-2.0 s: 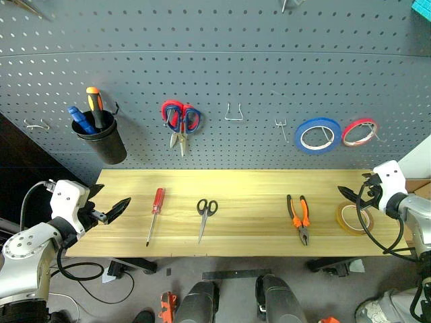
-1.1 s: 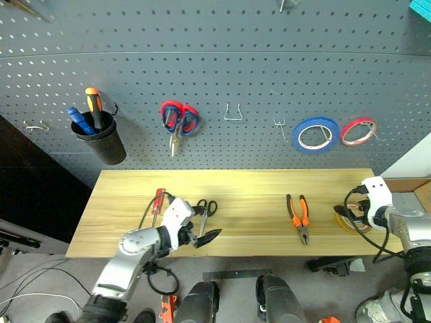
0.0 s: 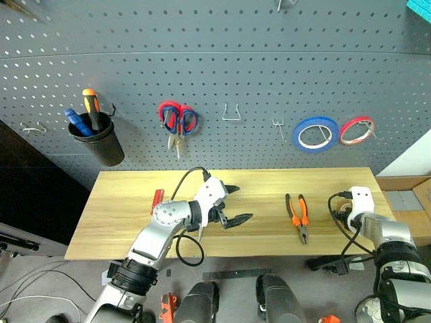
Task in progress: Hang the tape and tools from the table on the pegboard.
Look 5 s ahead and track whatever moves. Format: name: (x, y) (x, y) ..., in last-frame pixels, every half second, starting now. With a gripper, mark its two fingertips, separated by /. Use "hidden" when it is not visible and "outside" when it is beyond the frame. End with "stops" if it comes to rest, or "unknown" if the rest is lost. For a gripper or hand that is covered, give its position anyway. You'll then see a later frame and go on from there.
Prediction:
yellow tape roll: (352, 217) (336, 206) (275, 138) (260, 135) (253, 133) (248, 133) (254, 133) (255, 132) (256, 132) (265, 134) (267, 134)
orange and black pliers: (298, 218) (289, 213) (286, 213) (283, 213) (283, 213) (278, 211) (283, 211) (284, 210) (247, 189) (209, 59) (203, 59)
small black-handled scissors: (203, 217) (195, 220) (192, 221) (190, 223) (191, 223) (187, 224) (191, 223) (191, 222) (192, 221) (197, 219) (198, 219)
red-handled screwdriver: (155, 215) (143, 221) (139, 224) hidden hidden (133, 228) (137, 225) (137, 225) (139, 223) hidden hidden
left gripper: (240, 188)/(253, 215) (229, 164)/(245, 186) (208, 156)/(229, 176) (203, 156)/(226, 176) (202, 155)/(224, 176) (209, 192)/(226, 216) (207, 202)/(223, 227) (208, 198)/(224, 223) (194, 154)/(220, 175) (172, 151)/(204, 167) (172, 159)/(203, 171)
right gripper: (345, 211)/(333, 213) (332, 212)/(324, 218) (267, 152)/(259, 160) (252, 146)/(245, 153) (261, 143)/(238, 155) (286, 196)/(263, 211) (291, 207)/(273, 213) (287, 211)/(278, 215) (248, 182)/(237, 199) (217, 52)/(195, 74) (210, 52)/(189, 67)

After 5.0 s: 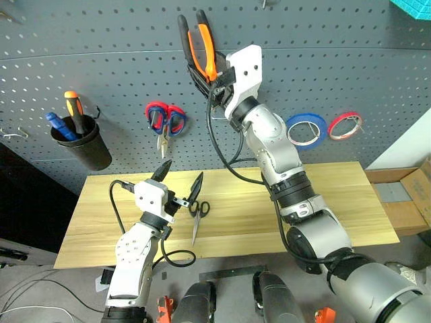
orange and black pliers: (203, 59) (209, 74) (215, 85) (218, 96) (218, 100) (219, 102) (219, 102) (220, 102) (224, 101) (228, 101) (228, 102)
small black-handled scissors: (198, 219) (200, 219) (200, 219) (199, 219) (197, 220) (197, 219) (198, 219) (197, 218) (188, 189) (172, 151) (166, 141)
left gripper: (172, 159)/(203, 171) (169, 159)/(202, 171) (168, 159)/(200, 171) (170, 176)/(202, 187) (173, 203)/(206, 210) (177, 222)/(210, 228) (182, 223)/(211, 226) (189, 223)/(201, 225) (182, 195)/(189, 196) (166, 158)/(174, 159) (161, 149)/(169, 150)
right gripper: (210, 52)/(189, 67) (218, 69)/(196, 82) (225, 80)/(204, 93) (233, 120)/(212, 136) (238, 172)/(223, 197) (243, 207)/(232, 236) (250, 209)/(238, 236) (251, 208)/(240, 234) (241, 194)/(231, 223) (224, 174)/(215, 209) (219, 167)/(210, 205)

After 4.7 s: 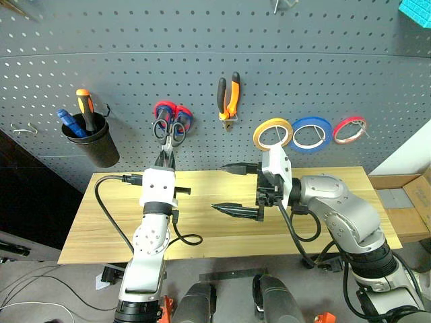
small black-handled scissors: (168, 142) (164, 141) (163, 139) (166, 141) (169, 139) (170, 134) (171, 134) (172, 134) (170, 134) (172, 135) (178, 135)
red-handled screwdriver: hidden hidden hidden hidden hidden (150, 217) (151, 217) (152, 218) (153, 218) (139, 186) (112, 129)
left gripper: (163, 149)/(172, 151) (159, 148)/(168, 149) (158, 147)/(166, 148) (161, 148)/(170, 149) (159, 150)/(178, 150) (139, 167)/(171, 167) (133, 192)/(167, 193) (137, 206)/(167, 206) (146, 211)/(163, 211) (136, 179)/(145, 178) (106, 120)/(118, 119)
right gripper: (220, 168)/(211, 205) (219, 167)/(210, 205) (216, 159)/(206, 198) (213, 146)/(202, 186) (212, 143)/(201, 183) (213, 148)/(202, 188) (212, 156)/(203, 198) (216, 171)/(208, 209) (223, 181)/(217, 216) (215, 176)/(211, 213) (198, 157)/(195, 199)

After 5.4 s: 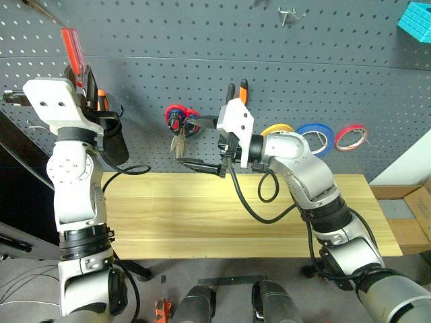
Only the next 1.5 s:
orange and black pliers: (236, 107) (232, 107) (229, 108) (228, 108)
small black-handled scissors: (180, 136) (176, 136) (172, 137) (170, 137)
red-handled screwdriver: (82, 75) (86, 85) (99, 111) (106, 123)
left gripper: (69, 66)/(88, 65) (76, 77)/(92, 76) (98, 117)/(125, 119) (116, 143)/(147, 147)
right gripper: (185, 120)/(176, 159) (193, 122)/(181, 161) (207, 132)/(196, 170) (219, 140)/(208, 176)

